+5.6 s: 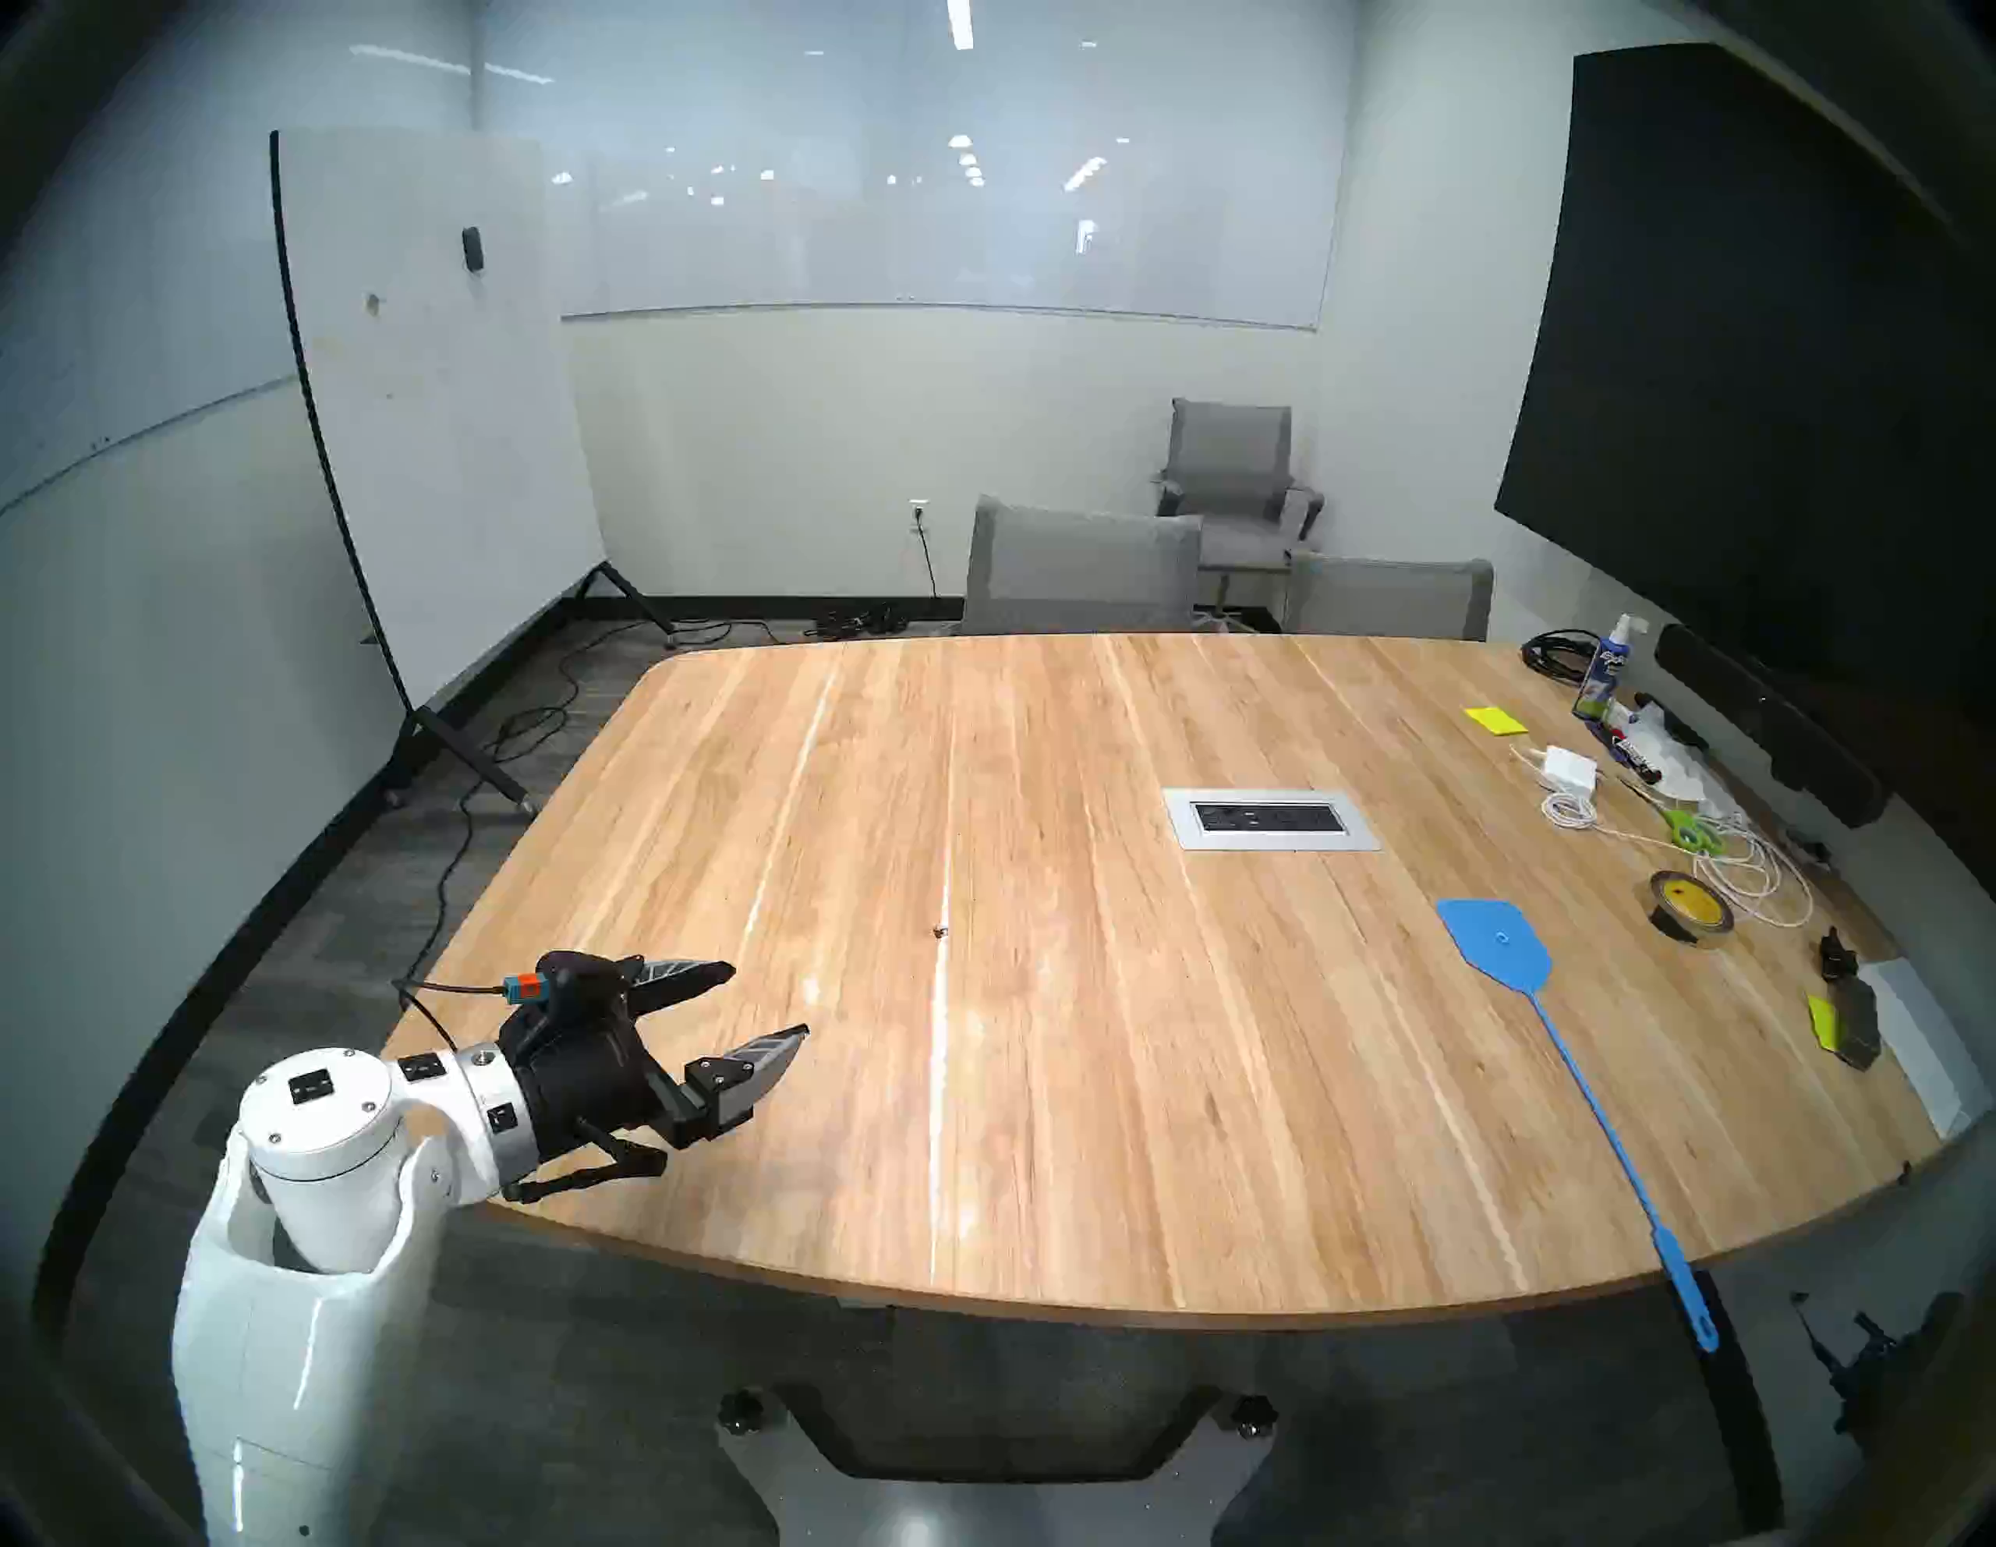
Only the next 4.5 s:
robot's right gripper: outside outside outside outside outside outside/[1686, 1324] outside/[1689, 1318] outside/[1694, 1309] stops

